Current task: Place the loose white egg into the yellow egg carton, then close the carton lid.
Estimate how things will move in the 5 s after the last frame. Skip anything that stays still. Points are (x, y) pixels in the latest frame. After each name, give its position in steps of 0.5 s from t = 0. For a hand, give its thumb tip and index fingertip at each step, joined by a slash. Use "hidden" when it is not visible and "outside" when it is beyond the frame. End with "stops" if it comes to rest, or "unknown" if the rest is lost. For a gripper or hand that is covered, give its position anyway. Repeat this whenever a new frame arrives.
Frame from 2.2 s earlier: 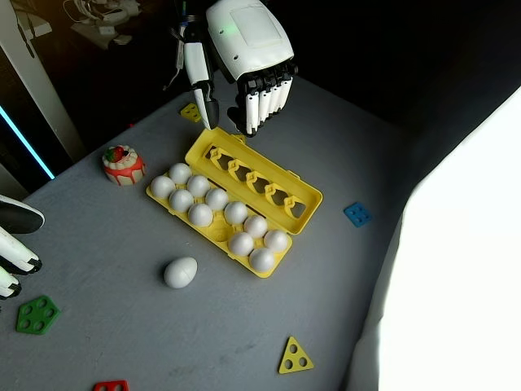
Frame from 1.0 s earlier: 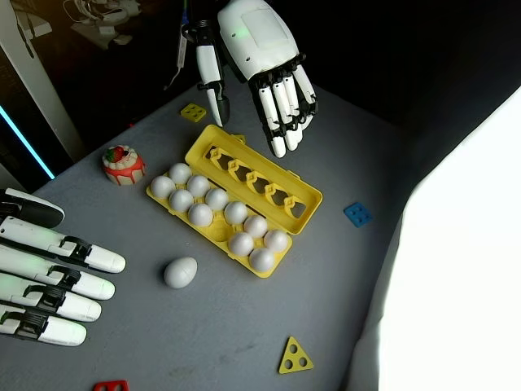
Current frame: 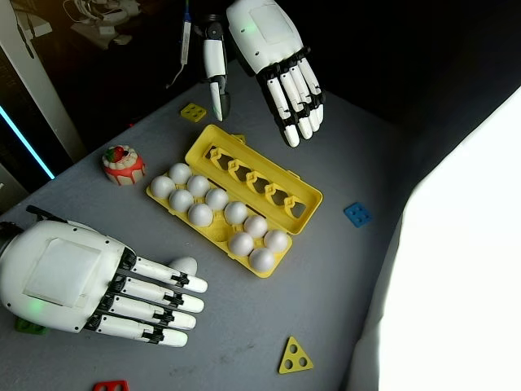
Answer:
white egg: (181, 272) (181, 272) (183, 272) (184, 272) (185, 272) (185, 272) (183, 271) (180, 268) (197, 242) (215, 216) (222, 209)
left robot hand: (124, 253)/(206, 287) (143, 251)/(219, 282) (152, 252)/(223, 282) (160, 254)/(227, 283) (163, 256)/(228, 284) (163, 257)/(225, 283) (165, 257)/(218, 279) (169, 257)/(212, 275) (186, 231)/(227, 249) (203, 204)/(242, 222) (211, 196)/(246, 211)

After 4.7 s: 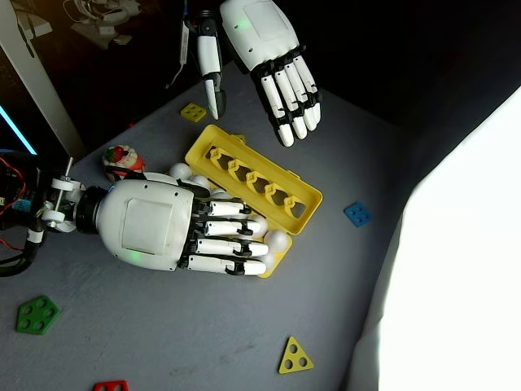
white egg: (221, 206) (222, 210) (223, 213) (223, 218) (221, 226) (220, 229) stops
left robot hand: (209, 194)/(248, 211) (212, 197)/(245, 211) (214, 199)/(243, 212) (216, 205)/(243, 217) (217, 206)/(248, 227) (187, 219)/(228, 247) (138, 242)/(189, 273) (87, 255)/(149, 290) (41, 235)/(109, 275) (24, 238)/(92, 274) (28, 233)/(95, 269)
right robot hand: (217, 119)/(288, 145) (221, 117)/(293, 143) (221, 115)/(295, 141) (219, 114)/(293, 141) (222, 115)/(296, 141) (226, 119)/(297, 144) (230, 124)/(295, 150) (238, 129)/(295, 153) (253, 134)/(300, 152) (248, 151)/(283, 169) (250, 154)/(277, 173)

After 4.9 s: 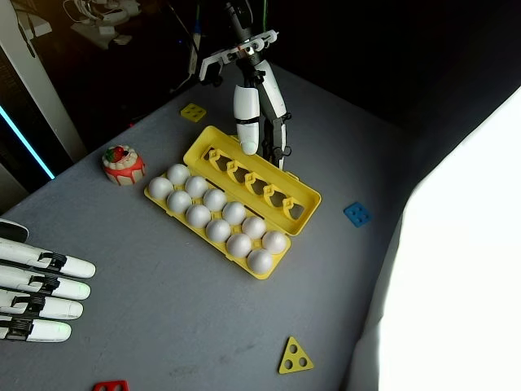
white egg: (217, 231) (216, 231) (215, 232) (214, 233) (212, 235) (206, 240) (201, 244) (200, 244) hidden hidden hidden
yellow egg carton: (233, 203) (232, 204) (231, 204) (230, 205) (229, 207) (221, 216) (213, 226) (209, 231) (206, 237) stops
left robot hand: (28, 233)/(94, 270) (28, 234)/(95, 269) (29, 235)/(96, 267) (29, 235)/(96, 267) (30, 233)/(97, 266) (30, 234)/(97, 266) (29, 235)/(96, 266) (29, 235)/(96, 266) (30, 235)/(97, 266) (32, 229)/(94, 267) (34, 220)/(80, 270)
right robot hand: (250, 154)/(277, 173) (251, 157)/(276, 174) (251, 159)/(275, 175) (249, 160)/(272, 175) (247, 161)/(271, 175) (214, 159)/(249, 184) (171, 156)/(219, 193) (130, 158)/(185, 196) (113, 162)/(167, 200) (121, 160)/(177, 201) (171, 160)/(222, 194)

